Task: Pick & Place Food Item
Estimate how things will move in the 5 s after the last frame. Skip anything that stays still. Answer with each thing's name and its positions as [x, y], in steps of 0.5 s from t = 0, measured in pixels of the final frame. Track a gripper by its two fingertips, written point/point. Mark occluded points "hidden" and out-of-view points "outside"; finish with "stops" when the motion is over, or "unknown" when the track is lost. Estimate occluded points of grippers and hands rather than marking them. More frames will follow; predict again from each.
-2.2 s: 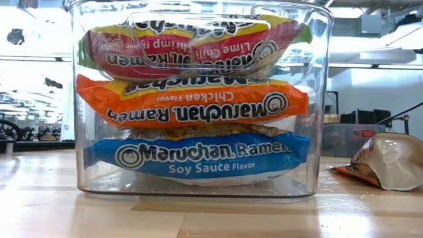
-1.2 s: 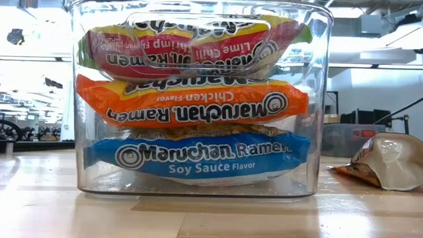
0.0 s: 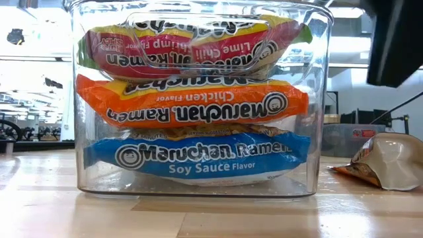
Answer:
orange snack bag: [386, 163] [386, 163] [388, 164] [386, 134] hidden hidden hidden hidden hidden hidden hidden
robot's right gripper: [395, 83]/[380, 83] [396, 136]/[384, 126] [401, 157]/[389, 146] [420, 141]/[420, 141] outside outside outside outside outside outside outside

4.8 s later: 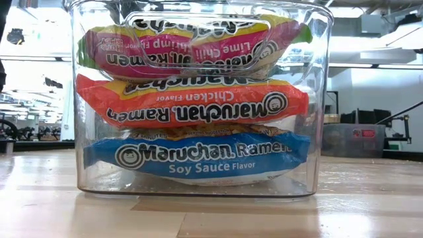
orange snack bag: hidden hidden [190, 3] [192, 5] [194, 8] [194, 8] [194, 8] [197, 8] [232, 9] [284, 19] [307, 37]
robot's left gripper: outside outside outside [185, 17]/[185, 17] [187, 21]/[187, 21] [186, 22]/[186, 22] [186, 22]/[186, 22] [187, 22]/[187, 20] [159, 25]/[157, 13] [136, 26]/[136, 15] [133, 41]/[133, 39]
robot's right gripper: outside outside outside outside outside outside/[192, 2] outside/[194, 2] outside outside outside [304, 15]/[304, 15]

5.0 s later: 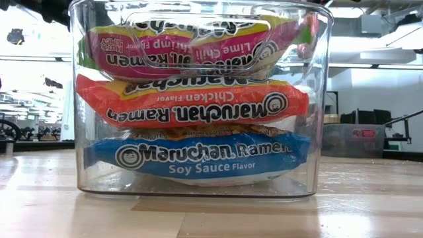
orange snack bag: [307, 37] [319, 56] [334, 78] [347, 94] [352, 101] [352, 105] [351, 108] [350, 111] stops
robot's left gripper: [133, 41]/[133, 39] [133, 47]/[133, 47] [133, 46]/[133, 46] [136, 38]/[136, 38] [137, 35]/[137, 35] [137, 34]/[137, 34] [137, 34]/[137, 34] [136, 33]/[136, 33] stops
robot's right gripper: [304, 15]/[304, 15] [314, 32]/[314, 32] [334, 57]/[334, 57] [343, 76]/[343, 76] [347, 85]/[347, 85] [352, 86]/[352, 86] [347, 91]/[347, 91] [357, 98]/[357, 98] [361, 96]/[361, 96] [354, 101]/[354, 101] [348, 98]/[348, 98]

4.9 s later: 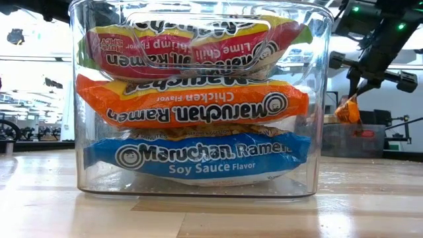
orange snack bag: [348, 113] [346, 110] [348, 108] [351, 108] [350, 111] [349, 119] [349, 127] [348, 133] stops
robot's left gripper: [137, 30]/[137, 30] [137, 30]/[137, 30] [137, 31]/[137, 31] [138, 33]/[138, 33] [139, 35]/[139, 35] [139, 35]/[139, 35] [139, 35]/[139, 35] [139, 35]/[139, 35] [138, 35]/[138, 35] [140, 29]/[140, 29] outside
robot's right gripper: [349, 98]/[349, 98] [343, 95]/[343, 95] [343, 92]/[343, 92] [354, 93]/[354, 93] [345, 96]/[345, 96] [347, 103]/[347, 103] [347, 113]/[347, 113] [346, 116]/[347, 116] [341, 100]/[350, 102] [330, 45]/[335, 52] [343, 8]/[341, 20]

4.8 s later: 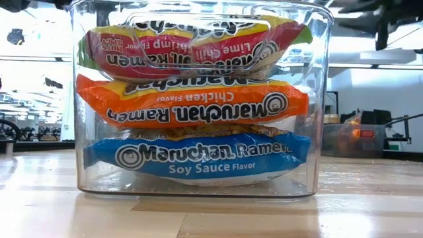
robot's left gripper: [145, 1]/[145, 1] outside outside outside outside outside outside outside [142, 14]/[147, 9] [143, 38]/[149, 34] [142, 39]/[149, 35]
robot's right gripper: [336, 16]/[337, 25] [346, 13]/[344, 25] [345, 12]/[343, 24] [343, 12]/[342, 23] outside outside [249, 15]/[254, 20] [242, 70]/[249, 73] [231, 82]/[245, 87] [228, 104]/[242, 108] [235, 125]/[248, 127]

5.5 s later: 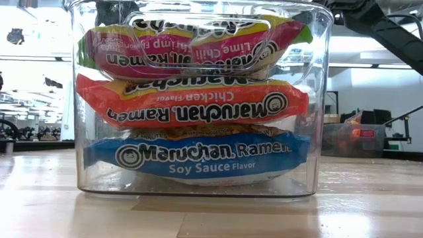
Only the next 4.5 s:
robot's right gripper: [238, 135]/[250, 137] [243, 141]/[252, 142] [244, 136]/[244, 136] [248, 117]/[248, 117] [247, 91]/[247, 91] [246, 62]/[246, 62] [223, 34]/[223, 34] [216, 37]/[216, 37] [211, 51]/[211, 51] [209, 60]/[209, 60]

